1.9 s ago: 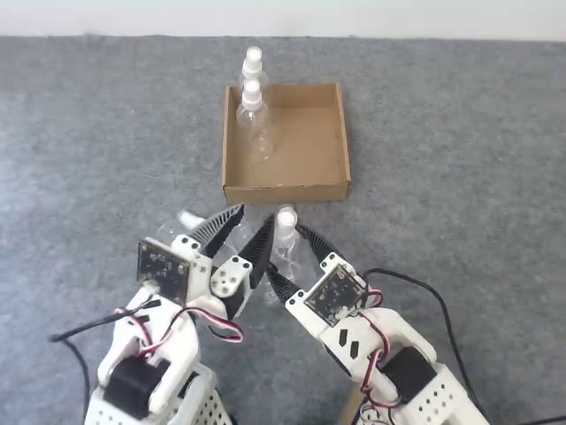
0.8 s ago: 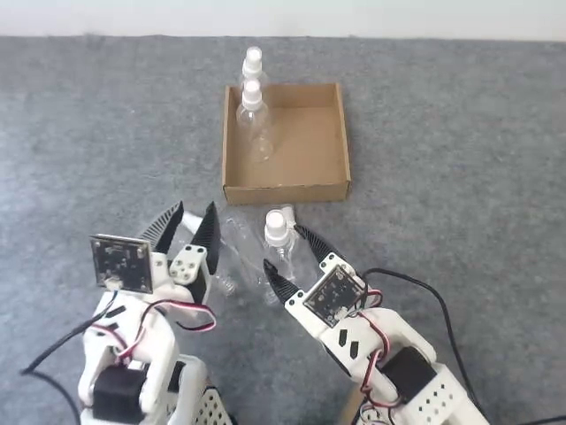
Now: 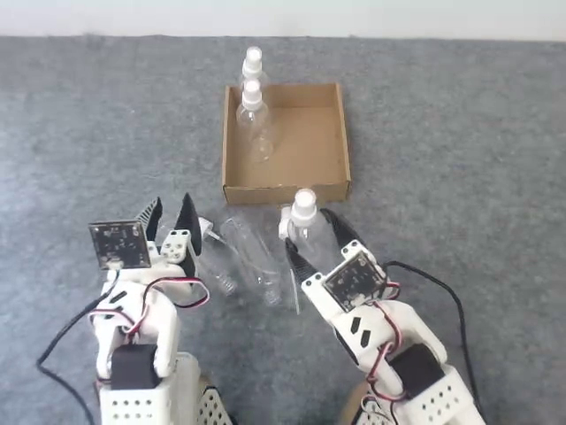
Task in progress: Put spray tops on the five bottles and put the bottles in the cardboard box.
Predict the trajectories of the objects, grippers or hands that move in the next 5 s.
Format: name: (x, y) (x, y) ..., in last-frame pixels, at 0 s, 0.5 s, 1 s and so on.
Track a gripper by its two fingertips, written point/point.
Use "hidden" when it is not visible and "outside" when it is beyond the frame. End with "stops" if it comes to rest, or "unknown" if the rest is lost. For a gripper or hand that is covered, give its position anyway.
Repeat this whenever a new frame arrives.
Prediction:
clear bottle with white spray top: (310, 234) (351, 203) (337, 170) (323, 137) (303, 109) (281, 120) (262, 138) (255, 149) (253, 152) stops
left gripper: (159, 197)/(187, 192) (159, 197)/(187, 192) (143, 197)/(171, 191) (126, 198)/(155, 190) stops
right gripper: (286, 237)/(320, 209) (319, 197)/(375, 176) (306, 166)/(357, 143) (293, 135)/(339, 110) (276, 112)/(318, 91) (256, 125)/(295, 107) (241, 142)/(274, 123) (234, 152)/(265, 132) (231, 156)/(263, 135) (229, 158)/(261, 137) (230, 163)/(265, 139)

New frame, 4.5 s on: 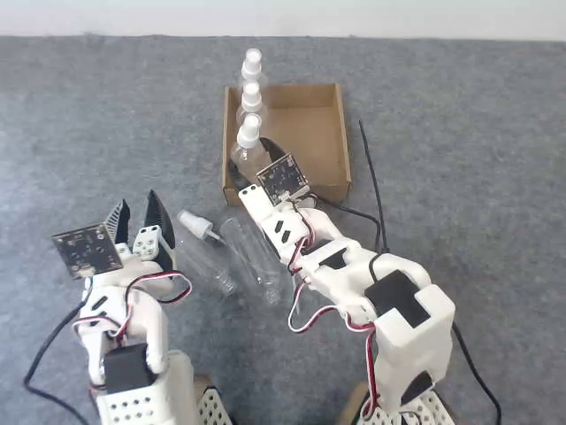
left gripper: (123, 198)/(151, 189) (123, 198)/(151, 189) (123, 198)/(151, 189) (123, 198)/(151, 189) (123, 198)/(151, 189) (123, 198)/(151, 189) (120, 198)/(149, 189) (116, 197)/(144, 187) stops
right gripper: (229, 158)/(261, 137) (230, 163)/(265, 139) (232, 167)/(269, 141) (233, 172)/(273, 144) (235, 182)/(278, 151) (238, 185)/(281, 154) (247, 200)/(290, 168) (258, 226)/(301, 191) (256, 251)/(299, 214) (240, 270)/(279, 236) (235, 277)/(268, 248)

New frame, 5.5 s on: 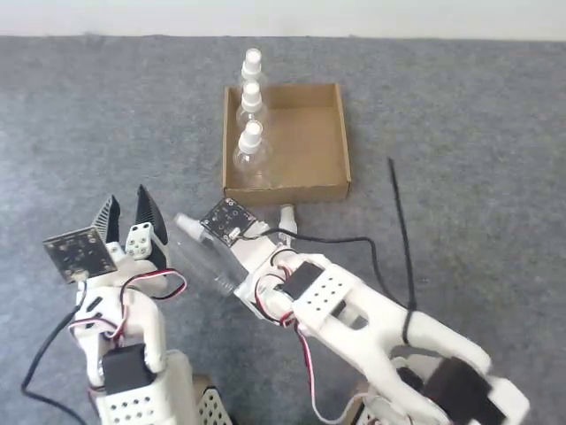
clear plastic bottle: (245, 263) (288, 260) (331, 257) (372, 253) (402, 249) (413, 262) (409, 269) stops
right gripper: (236, 275)/(260, 254) (273, 273)/(304, 260) (311, 271)/(347, 266) (346, 265)/(386, 271) (372, 252)/(406, 274) (388, 255)/(420, 284) (393, 250)/(426, 281) (409, 238)/(445, 265) (418, 234)/(455, 253) (414, 243)/(443, 251) (411, 249)/(442, 250)

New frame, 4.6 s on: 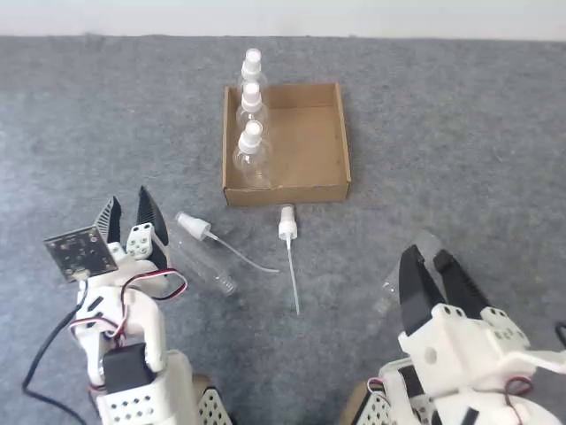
right gripper: (413, 245)/(440, 251) (410, 250)/(442, 250) (408, 255)/(443, 250) (418, 265)/(450, 249) (425, 282)/(441, 253) (417, 295)/(418, 258) (405, 297)/(403, 259) (403, 295)/(407, 260) (393, 294)/(406, 261) (388, 289)/(408, 258) (396, 295)/(412, 262)

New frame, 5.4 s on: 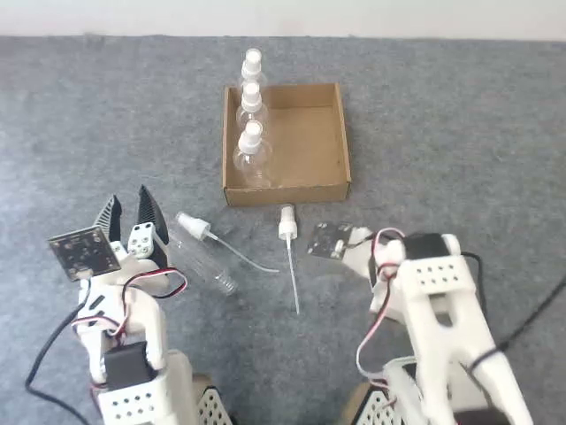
right gripper: (402, 299)/(415, 266) (407, 299)/(417, 266) (415, 297)/(423, 265) (423, 302)/(428, 269) (424, 307)/(430, 274) (415, 302)/(426, 271) (401, 299)/(416, 269) (380, 298)/(398, 270) (360, 297)/(381, 270) (359, 297)/(377, 270) (359, 299)/(373, 270)

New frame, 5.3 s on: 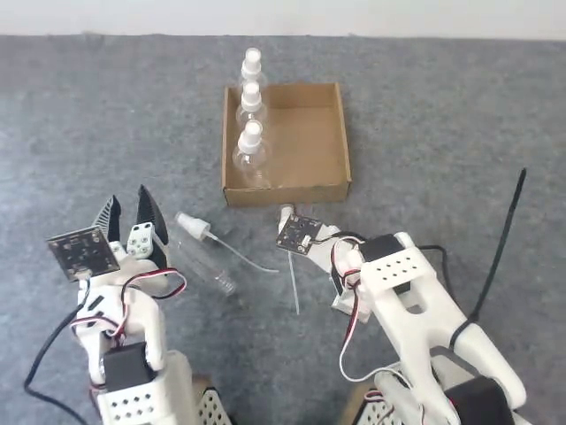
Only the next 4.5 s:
clear plastic bottle: hidden hidden hidden (368, 271) (361, 262) (354, 254) (351, 246) (363, 240) (375, 241) (397, 240)
left gripper: (113, 194)/(141, 184) (114, 194)/(142, 184) (114, 194)/(142, 184) (114, 194)/(142, 184) (114, 194)/(142, 184) (114, 194)/(142, 184) (116, 194)/(144, 184) (134, 195)/(165, 188) (191, 202)/(233, 207) (219, 203)/(264, 215)
right gripper: (360, 301)/(372, 271) (359, 297)/(375, 268) (356, 290)/(380, 264) (351, 280)/(386, 256) (341, 266)/(378, 246) (331, 252)/(371, 236) (325, 238)/(367, 226) (336, 232)/(380, 219) (351, 230)/(396, 224) (374, 223)/(418, 226)

